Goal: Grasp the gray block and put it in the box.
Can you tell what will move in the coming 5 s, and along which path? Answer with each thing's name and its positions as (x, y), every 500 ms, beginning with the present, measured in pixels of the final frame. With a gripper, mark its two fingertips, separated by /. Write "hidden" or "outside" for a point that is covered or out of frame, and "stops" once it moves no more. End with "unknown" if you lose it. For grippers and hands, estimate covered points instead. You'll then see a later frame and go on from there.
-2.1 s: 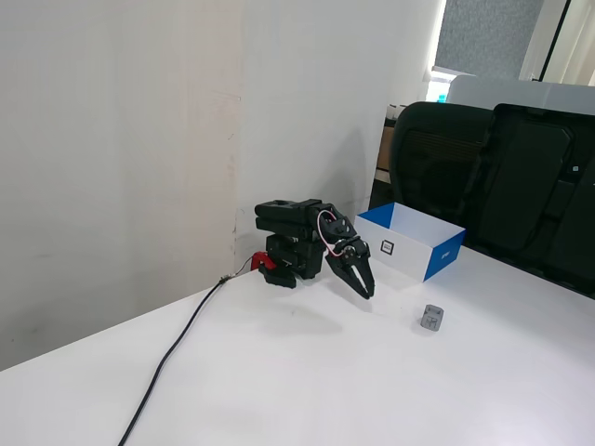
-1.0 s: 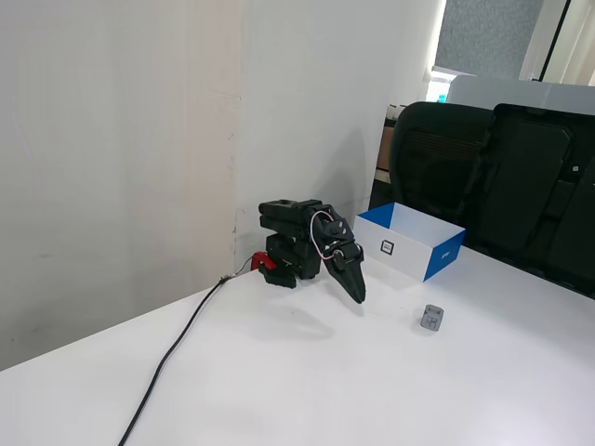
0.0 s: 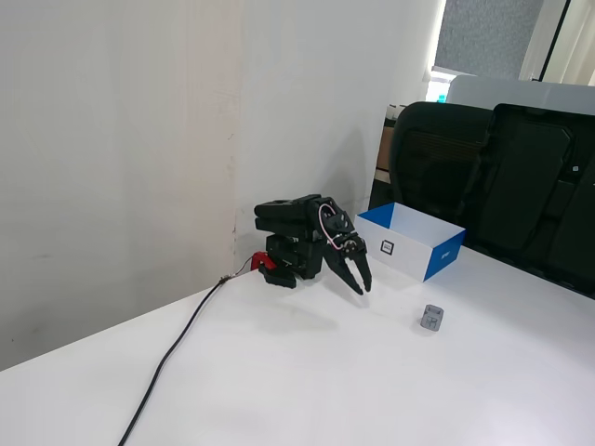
black robot gripper: (362, 295)/(368, 291) (365, 282)/(384, 272) (369, 272)/(396, 258) (377, 274)/(400, 260) (392, 280)/(415, 265) (404, 284)/(422, 268) (415, 295)/(433, 278) (422, 301)/(440, 284) (423, 308)/(441, 292) (421, 315)/(438, 301) (420, 321)/(435, 310)

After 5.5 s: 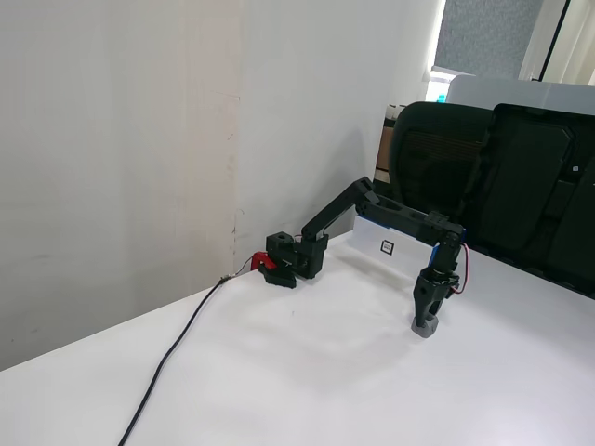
small gray block: (425, 325) (435, 299) (445, 273) (456, 247) (448, 215) (428, 197) (416, 191) (414, 190) hidden hidden hidden
black robot gripper: (419, 326)/(431, 318) (428, 300)/(442, 291) (436, 273)/(453, 263) (444, 247)/(464, 236) (438, 216)/(455, 204) (419, 201)/(434, 189) (409, 194)/(422, 183) (406, 197)/(423, 187) (412, 206)/(430, 200) (427, 209)/(435, 208) (433, 239)/(438, 239)

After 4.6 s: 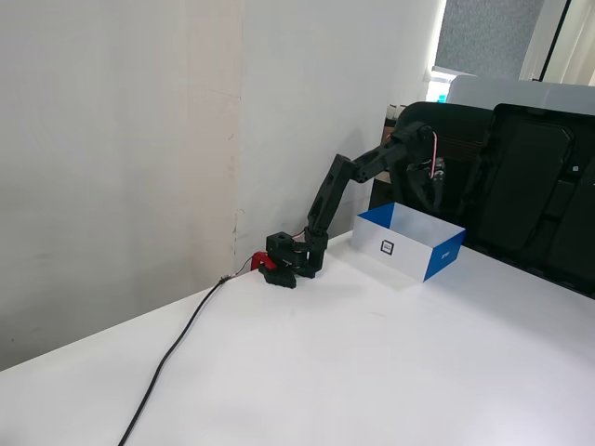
black robot gripper: (430, 210)/(436, 209) (433, 246)/(439, 246) (418, 258)/(424, 258) (403, 269)/(409, 269) (388, 284)/(394, 283) (374, 299)/(379, 296) (377, 295)/(382, 290) (376, 294)/(381, 290) (373, 295)/(377, 292) stops

